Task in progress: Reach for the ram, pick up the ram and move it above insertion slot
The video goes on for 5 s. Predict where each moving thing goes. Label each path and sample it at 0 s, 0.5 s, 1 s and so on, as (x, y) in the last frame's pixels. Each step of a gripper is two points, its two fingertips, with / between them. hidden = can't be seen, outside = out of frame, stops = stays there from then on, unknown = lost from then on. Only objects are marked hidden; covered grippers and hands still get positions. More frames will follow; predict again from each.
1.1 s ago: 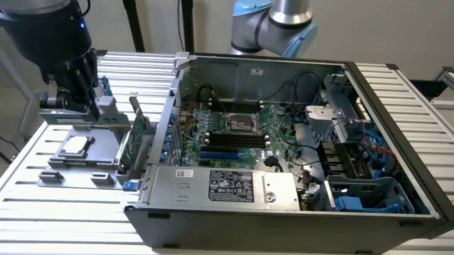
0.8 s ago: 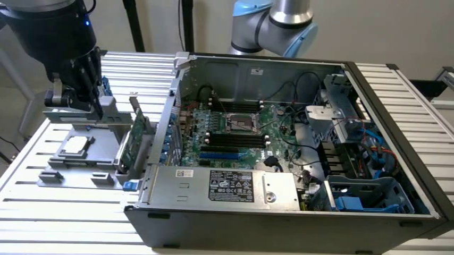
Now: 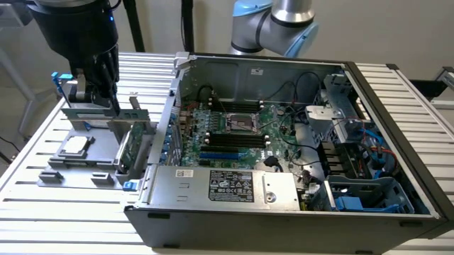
green RAM stick: (106, 115) (117, 113) (128, 111) (139, 109) (154, 107) (166, 106) (177, 104) (187, 101) (196, 98) (204, 94) (211, 90)
gripper: (121, 113)/(120, 115) (132, 111)/(132, 113) (143, 109)/(143, 111) (155, 108)/(155, 109) (168, 107)/(168, 108) (180, 106)/(180, 107) (191, 104)/(191, 105) (201, 101)/(201, 103) (210, 98)/(210, 99) (217, 94)/(218, 95) (224, 90)/(224, 91)

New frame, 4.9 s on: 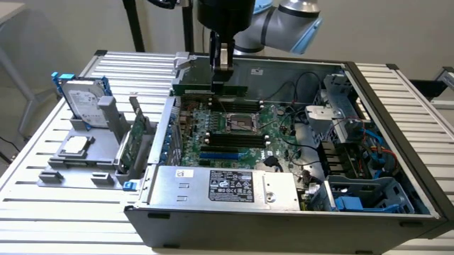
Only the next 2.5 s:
green RAM stick: (210, 91) (217, 87) (223, 83) (227, 83) (231, 82) (234, 82)
gripper: (223, 91)/(223, 92) (229, 87)/(229, 88) (235, 84)/(235, 85) (240, 82)/(240, 83) (243, 82)/(243, 83) (246, 82)/(246, 83)

